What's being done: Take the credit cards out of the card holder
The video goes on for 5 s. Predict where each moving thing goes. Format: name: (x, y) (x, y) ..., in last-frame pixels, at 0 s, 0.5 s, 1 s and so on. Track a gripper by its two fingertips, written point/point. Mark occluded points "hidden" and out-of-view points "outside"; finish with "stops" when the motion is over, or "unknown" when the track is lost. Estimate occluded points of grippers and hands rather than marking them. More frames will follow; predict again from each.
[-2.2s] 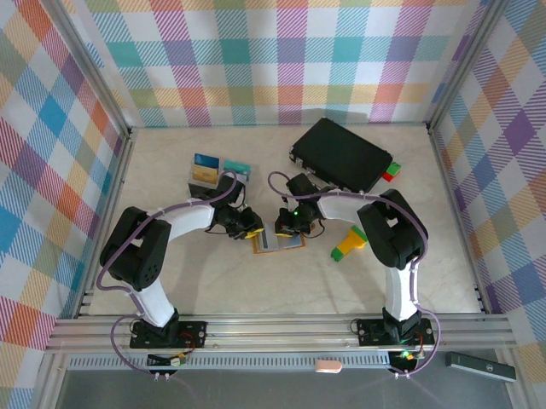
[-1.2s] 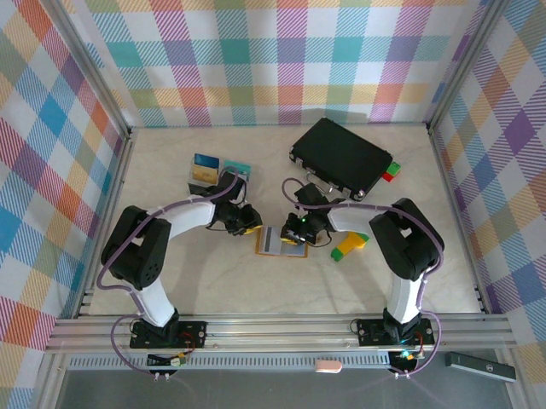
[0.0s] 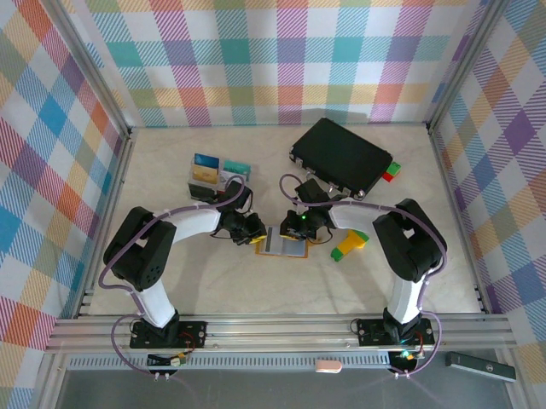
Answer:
white card with black stripe: (273, 240) (272, 241) (271, 241) (270, 241) (270, 241) (271, 241) (274, 241) (275, 241) (275, 241) (275, 240) (288, 229)
robot's right gripper: (281, 235)/(284, 236) (283, 237)/(285, 238) (281, 237)/(284, 238) (281, 238)/(284, 239) (279, 239)/(282, 240) (278, 239)/(280, 240) (282, 239)/(282, 239) (286, 239)/(286, 239) (283, 238)/(284, 239) (280, 237)/(282, 238) (296, 229)/(296, 229)

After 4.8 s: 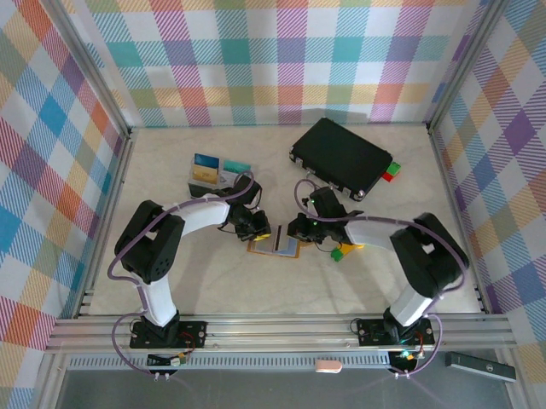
white card with black stripe: (283, 239) (297, 211) (295, 190) (295, 187) (293, 187) (268, 191) (232, 193) hidden hidden hidden hidden
robot's left gripper: (265, 237)/(268, 235) (257, 214)/(271, 205) (271, 194)/(287, 183) (286, 190)/(292, 185) (291, 186)/(291, 186) (270, 191)/(270, 191) (229, 190)/(229, 189) (216, 188)/(216, 188) (202, 185)/(202, 185) (222, 179)/(222, 178) (229, 177)/(229, 176)
robot's right gripper: (288, 233)/(288, 233) (304, 208)/(304, 208) (304, 186)/(304, 186) (301, 182)/(301, 182) (302, 185)/(303, 186) (309, 181)/(321, 190) (320, 186)/(342, 195) (317, 192)/(339, 199) (315, 192)/(336, 199) stops

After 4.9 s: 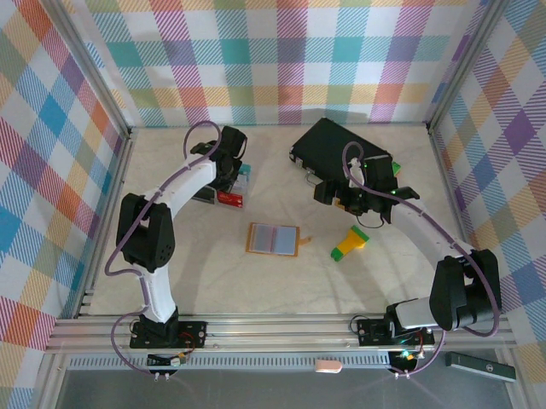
robot's left gripper: (228, 179)/(228, 179) (230, 179)/(230, 179) (232, 177)/(232, 177) (233, 175)/(233, 175) (235, 173)/(235, 173) (234, 172)/(234, 172) (235, 175)/(235, 173) (235, 171)/(237, 165) (237, 162)/(242, 154) (216, 171)/(227, 159) (180, 205)/(204, 186)
robot's right gripper: (315, 195)/(335, 203) (315, 195)/(335, 203) (315, 195)/(335, 203) (314, 196)/(335, 204) (314, 196)/(334, 204) (313, 198)/(332, 207) (313, 200)/(332, 208) (313, 200)/(332, 209) (313, 201)/(333, 210) (298, 209)/(321, 215) (264, 233)/(287, 230)

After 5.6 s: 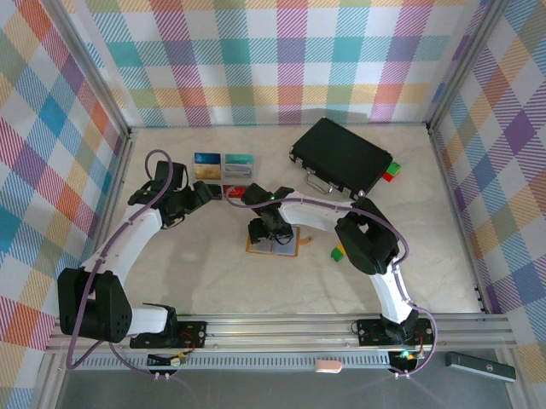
robot's left gripper: (177, 212)/(203, 196) (189, 213)/(212, 197) (223, 221)/(234, 213) (256, 231)/(259, 229) (260, 234)/(262, 233) (259, 234)/(262, 232) (254, 231)/(257, 230) stops
robot's right gripper: (259, 239)/(281, 235) (263, 239)/(278, 237) (269, 238)/(278, 237) (272, 238)/(279, 238) (273, 237)/(282, 237) (306, 230)/(317, 231) (281, 226)/(288, 228) (275, 236)/(279, 238) (274, 236)/(277, 238) stops

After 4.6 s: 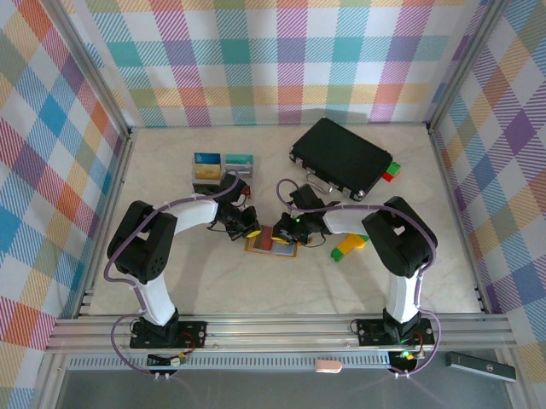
red credit card: (264, 238) (263, 238) (263, 238) (264, 238) (265, 238) (267, 238) (268, 238) (275, 229) (285, 214) (285, 206) (284, 201)
robot's left gripper: (257, 232)/(257, 232) (257, 232)/(257, 232) (253, 233)/(254, 233) (254, 234)/(254, 234) (257, 231)/(257, 231) (257, 232)/(257, 232) (256, 232)/(257, 232) (255, 232)/(257, 231) (254, 214)/(266, 205) (272, 204)/(280, 196) (277, 202)/(281, 199)
robot's right gripper: (273, 238)/(275, 239) (272, 237)/(273, 238) (273, 236)/(273, 237) (276, 236)/(276, 236) (276, 236)/(277, 237) (274, 235)/(277, 237) (275, 236)/(276, 237) (291, 235)/(291, 235) (295, 211)/(295, 211) (293, 200)/(293, 200) (293, 198)/(293, 198)

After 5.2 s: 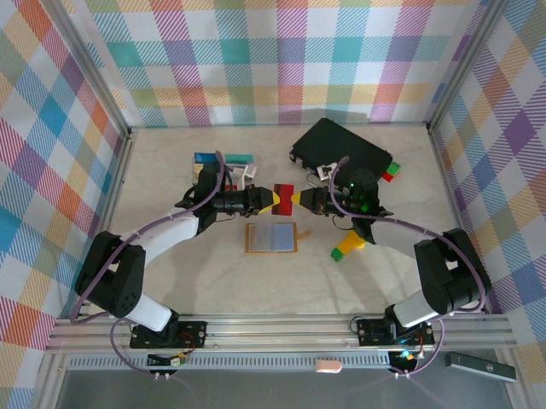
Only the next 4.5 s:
red credit card: (283, 199) (271, 201) (232, 205) hidden hidden hidden hidden hidden (240, 189) (240, 188)
robot's left gripper: (277, 202)/(280, 200) (266, 201)/(266, 201) (229, 205)/(229, 205) (230, 197)/(230, 197) (231, 194)/(231, 193) (235, 190)/(235, 190) (235, 191)/(235, 191) (235, 193)/(235, 193) (237, 190)/(237, 190) (238, 189)/(238, 185)
robot's right gripper: (293, 198)/(293, 198) (299, 193)/(308, 197) (306, 188)/(327, 192) (307, 195)/(330, 198) (310, 195)/(335, 196) (313, 195)/(338, 196) stops

